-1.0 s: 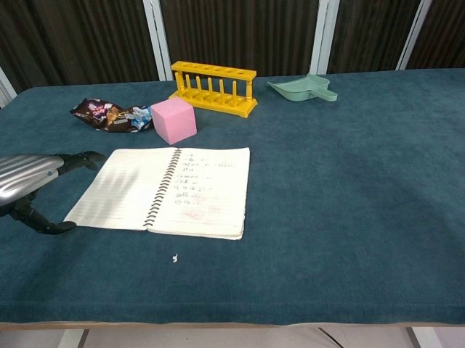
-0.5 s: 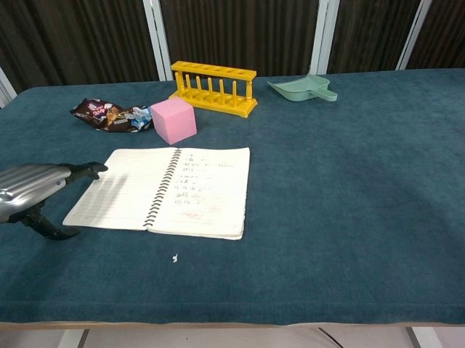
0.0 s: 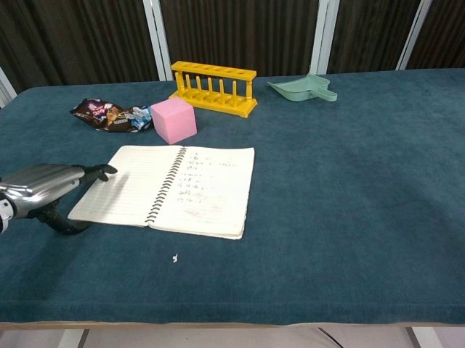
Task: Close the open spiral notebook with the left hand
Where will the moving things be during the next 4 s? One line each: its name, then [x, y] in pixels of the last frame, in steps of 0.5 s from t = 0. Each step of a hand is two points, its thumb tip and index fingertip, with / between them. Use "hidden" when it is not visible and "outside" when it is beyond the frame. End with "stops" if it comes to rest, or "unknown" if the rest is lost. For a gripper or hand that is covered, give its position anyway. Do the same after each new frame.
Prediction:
spiral notebook with brown cover: [167, 190] [171, 188] [182, 181] [193, 188] [203, 187] [219, 182] [225, 182] [225, 182] [227, 186]
left robot hand: [92, 222]/[117, 171] [106, 209]/[132, 168] [116, 170]/[133, 161] [116, 165]/[127, 163] [168, 174]/[209, 120] [214, 190]/[252, 119] [233, 172]/[260, 89] [228, 162]/[244, 96] [208, 174]/[216, 158]

